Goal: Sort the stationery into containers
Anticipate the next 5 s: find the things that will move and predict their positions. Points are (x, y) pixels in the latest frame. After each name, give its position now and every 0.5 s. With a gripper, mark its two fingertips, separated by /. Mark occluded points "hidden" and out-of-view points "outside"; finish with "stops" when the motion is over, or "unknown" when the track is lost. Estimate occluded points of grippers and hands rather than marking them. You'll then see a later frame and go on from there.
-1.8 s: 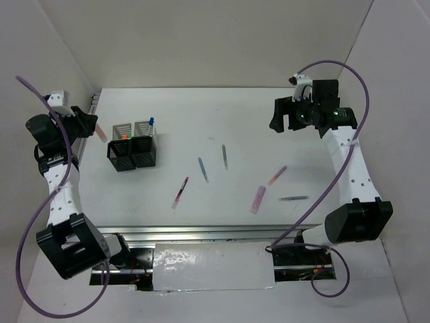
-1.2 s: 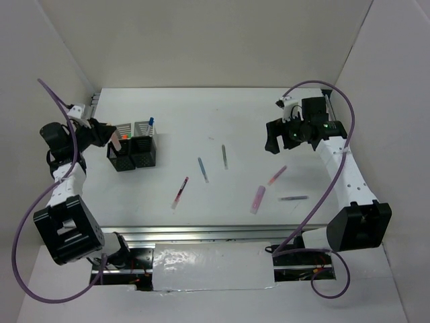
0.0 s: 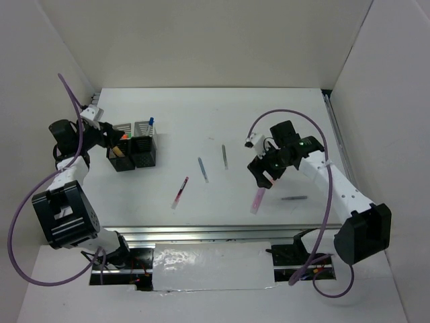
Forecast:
purple highlighter: (258, 200) (258, 200) (258, 200) hidden hidden hidden (223, 181) (220, 186) (216, 188) hidden (232, 135)
robot's left gripper: (112, 125)/(124, 131) (123, 112)/(138, 126) (129, 112)/(145, 128) (129, 115)/(145, 130) (129, 115)/(145, 130) (129, 119)/(144, 129) (170, 145)/(184, 150) (188, 161)/(201, 162) (194, 163)/(207, 164) (157, 134)/(170, 136) (185, 144)/(192, 169)
robot's right gripper: (259, 185)/(270, 170) (267, 196)/(260, 176) (267, 199)/(254, 184) (261, 202)/(250, 192) (261, 209)/(252, 203) (252, 203)/(248, 200) (225, 194)/(219, 191) (217, 199)/(212, 196) (212, 200)/(207, 198) (206, 178)/(205, 171) (230, 128)/(233, 129)

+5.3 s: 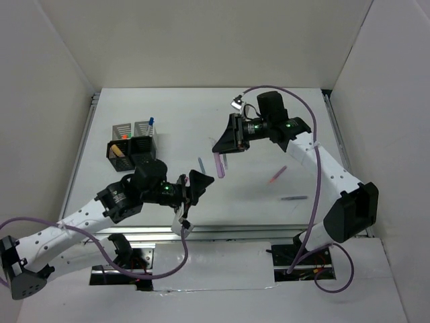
purple highlighter: (218, 161) (216, 171) (211, 170) (208, 171) (210, 171) (202, 177) (124, 133) (111, 131) (112, 134) (116, 139) (120, 145)
robot's left gripper: (214, 180)/(206, 190) (217, 188)/(208, 192) (221, 188)/(210, 193) (221, 183)/(214, 186) (222, 183)/(218, 185) (220, 190)/(217, 193) (129, 111)/(134, 114) (102, 115)/(107, 115) (104, 116)/(108, 116) (108, 123)/(112, 123) (106, 124)/(114, 125)
robot's right gripper: (213, 150)/(216, 151) (208, 164)/(212, 164) (204, 163)/(207, 163) (202, 165)/(206, 164) (203, 163)/(207, 162) (210, 140)/(227, 140) (255, 122)/(274, 119) (252, 127)/(270, 123) (249, 130)/(266, 125) (244, 134)/(260, 127) (228, 152)/(240, 137)

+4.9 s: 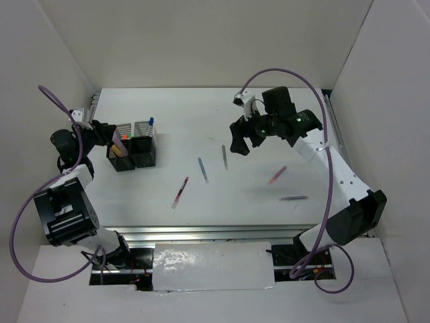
red pen with clear cap: (180, 192) (180, 192) (180, 192) (180, 192) (180, 192) (181, 193) (181, 194) (184, 163) (188, 132) (187, 133) (185, 135)
robot's left gripper: (107, 124)/(114, 125) (95, 115)/(104, 116) (87, 114)/(97, 114) (88, 123)/(97, 122) (89, 126)/(98, 124) (89, 129)/(97, 127) (88, 130)/(96, 128) (88, 123)/(96, 123) (161, 133)/(166, 140) (176, 122)/(183, 125) (180, 117)/(184, 119)
robot's right gripper: (231, 149)/(243, 136) (220, 162)/(223, 150) (188, 173)/(184, 166) (183, 187)/(179, 183) (187, 189)/(182, 187) (188, 187)/(184, 185) (188, 188)/(188, 188) (186, 173)/(185, 172) (193, 139)/(193, 138) (193, 143)/(193, 143) (190, 146)/(190, 145)

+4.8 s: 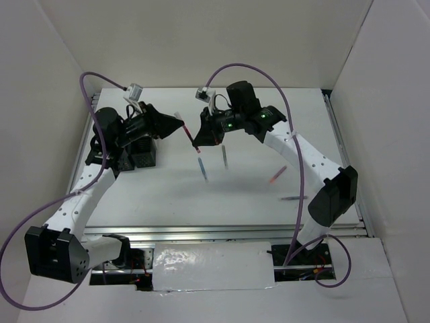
red pen with clear cap: (187, 133) (183, 137) (150, 131) hidden hidden (148, 143) (148, 142) hidden (148, 142) stops
blue pen: (203, 170) (203, 170) (203, 170) (203, 170) (203, 170) (203, 170) (203, 170) (204, 164) (204, 155) (200, 164) (199, 166)
robot's left gripper: (178, 119)/(184, 121) (181, 117)/(182, 118) (136, 109)/(138, 110) (132, 112)/(134, 113) (135, 120)/(139, 122) (133, 119)/(144, 123) (133, 115)/(144, 119) (153, 120)/(161, 130) (197, 169)/(194, 181) (205, 165)/(201, 176) (210, 172)/(210, 174)
robot's right gripper: (192, 144)/(193, 143) (187, 147)/(188, 146) (199, 134)/(206, 129) (199, 143)/(205, 138) (193, 161)/(200, 156) (198, 165)/(204, 162) (198, 166)/(202, 164) (201, 164)/(201, 164) (200, 149)/(200, 149) (197, 158)/(197, 158) (195, 160)/(195, 160)

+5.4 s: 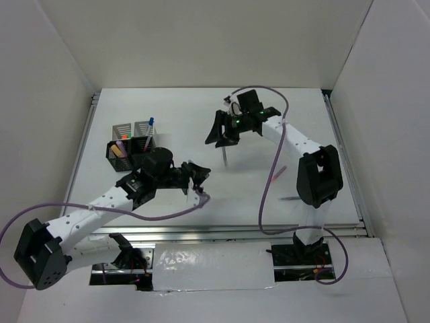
blue pen: (198, 169) (151, 141) (134, 132) (143, 143) stops
gray-green pen: (224, 157) (224, 157) (224, 157) (224, 157) (224, 157) (226, 157) (220, 160) (207, 168) (206, 169) stops
robot's left gripper: (210, 170)/(209, 173) (135, 109)/(138, 111) (134, 116)/(137, 117) (135, 122)/(142, 125) (135, 118)/(146, 124) (141, 118)/(152, 127) (197, 174)/(194, 187) (217, 171)/(212, 182) (217, 170)/(212, 180) (214, 178)/(207, 188) (216, 181)/(215, 183)
robot's right gripper: (206, 142)/(215, 145) (229, 132)/(239, 134) (226, 137)/(237, 138) (227, 143)/(239, 144) (222, 152)/(231, 151) (227, 154)/(227, 154) (221, 158)/(221, 158) (206, 170)/(206, 170) (209, 168)/(209, 168) (208, 168)/(208, 168) (205, 170)/(205, 170)

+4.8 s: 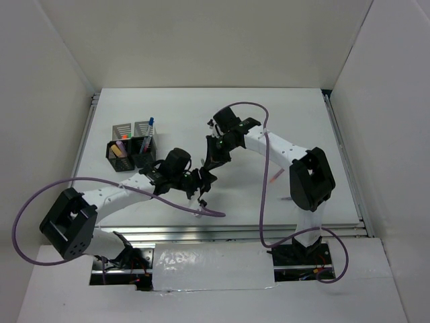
gray-green pen: (205, 170) (204, 172) hidden (137, 131) (135, 138) hidden hidden hidden hidden hidden hidden
purple pen with orange tip: (277, 176) (277, 176) (277, 176) (277, 176) (277, 176) (277, 176) (277, 176) (276, 175) (271, 171) (248, 163) (214, 166)
robot's left gripper: (217, 179)/(210, 187) (214, 185)/(213, 187) (159, 116)/(161, 118) (138, 115)/(140, 116) (139, 122)/(143, 123) (139, 120)/(148, 126) (146, 115)/(155, 123) (151, 118)/(161, 128) (152, 122)/(162, 133) (171, 137)/(176, 154) (208, 178)/(201, 190)
robot's right gripper: (205, 170)/(205, 170) (204, 160)/(212, 161) (284, 112)/(292, 114) (276, 127)/(284, 128) (276, 137)/(285, 137) (276, 157)/(285, 156) (276, 164)/(284, 165) (277, 172)/(284, 174) (275, 169)/(277, 170) (249, 151)/(250, 151) (209, 165)/(210, 165)

